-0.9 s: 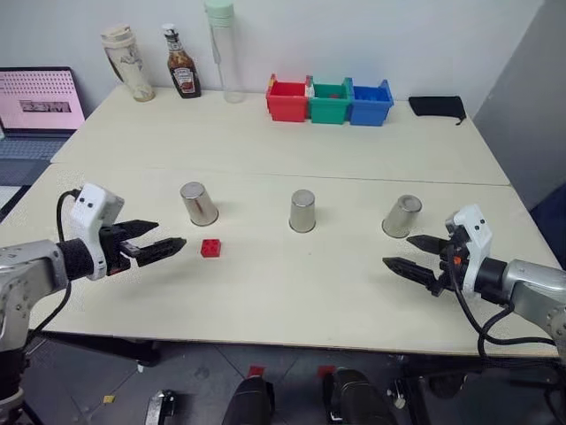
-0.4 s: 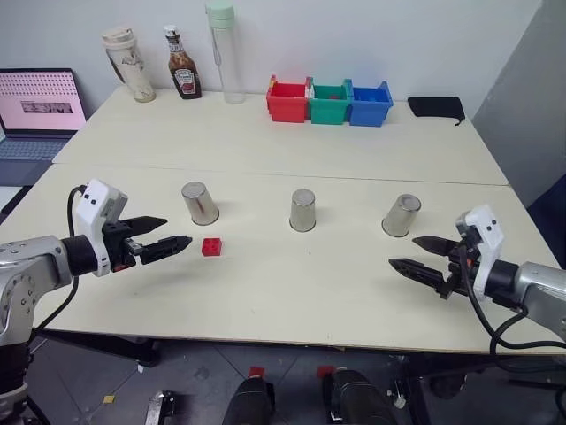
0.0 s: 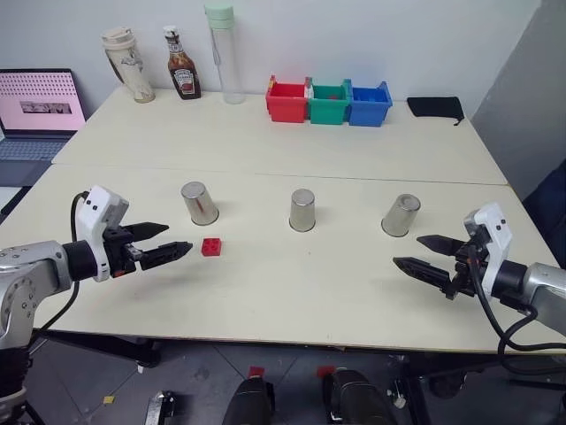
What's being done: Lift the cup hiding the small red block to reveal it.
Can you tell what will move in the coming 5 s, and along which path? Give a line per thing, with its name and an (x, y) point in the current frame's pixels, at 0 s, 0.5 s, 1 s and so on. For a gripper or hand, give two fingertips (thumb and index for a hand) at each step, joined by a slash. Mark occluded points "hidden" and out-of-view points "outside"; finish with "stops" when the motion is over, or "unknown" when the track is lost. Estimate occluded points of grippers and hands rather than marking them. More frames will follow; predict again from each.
small red block: (211, 247) (211, 247) (211, 247) hidden hidden hidden hidden hidden hidden hidden (303, 220)
steel cup: (200, 204) (200, 204) (195, 202) (203, 233) (201, 209) (271, 196) (297, 207) (305, 212) (305, 212) (305, 209) (308, 196)
steel cup: (302, 211) (302, 211) (302, 211) (302, 211) (302, 211) (224, 212) (203, 207) (199, 205) stops
left gripper: (170, 227)/(194, 245) (169, 229)/(192, 248) (172, 223)/(195, 243) (172, 221)/(192, 242) (171, 224)/(194, 243) (171, 222)/(194, 241) (173, 225)/(195, 245) (207, 229)/(228, 256) (229, 228)/(250, 260) (230, 224)/(252, 257) (235, 222)/(256, 253)
right gripper: (416, 239)/(393, 259) (420, 243)/(397, 263) (417, 240)/(393, 261) (411, 239)/(387, 260) (413, 236)/(389, 257) (413, 236)/(388, 257) (402, 240)/(378, 262) (361, 227)/(337, 247) (325, 209)/(301, 227) (314, 203)/(290, 219) (320, 193)/(297, 209)
hand on the left: outside (501, 154)/(474, 139) (206, 219)/(182, 213) (219, 243)/(192, 229) (216, 224)/(188, 221) (284, 206)/(259, 201) (311, 220)/(282, 211) (359, 180)/(343, 181) (467, 167)/(462, 173) (524, 181)/(520, 186) (512, 183)/(507, 183)
hand on the right: outside outside outside outside (280, 202)/(287, 226) (225, 204)/(208, 216) (208, 206)/(189, 221) (395, 107)/(396, 130) outside outside outside

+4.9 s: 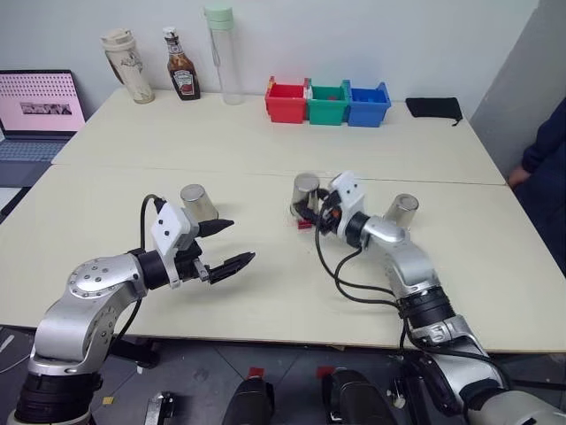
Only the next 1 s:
steel cup: (304, 196) (324, 199) (343, 203)
right gripper: (316, 189)/(293, 205) (339, 207)/(314, 223) (362, 224)/(336, 241)

